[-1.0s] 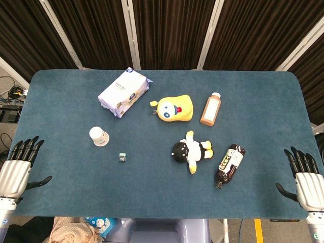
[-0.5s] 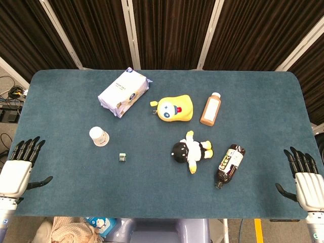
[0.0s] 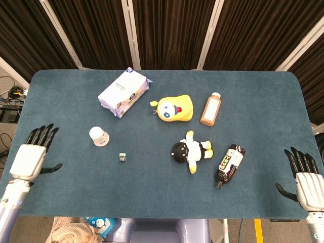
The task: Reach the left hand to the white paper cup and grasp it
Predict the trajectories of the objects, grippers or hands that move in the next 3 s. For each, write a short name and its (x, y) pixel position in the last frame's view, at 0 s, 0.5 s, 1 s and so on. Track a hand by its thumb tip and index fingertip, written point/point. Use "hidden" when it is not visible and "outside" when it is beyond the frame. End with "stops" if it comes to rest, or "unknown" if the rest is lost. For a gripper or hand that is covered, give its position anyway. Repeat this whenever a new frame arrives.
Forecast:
white paper cup: (99, 137) (99, 137) (99, 137) (99, 139) (105, 141) (120, 150) (125, 154)
left robot hand: (62, 165)/(58, 128) (85, 148)/(84, 117) (101, 143)/(101, 120) (100, 143)/(99, 124) (106, 145)/(105, 127) (120, 154)/(121, 135) (124, 159)/(127, 136)

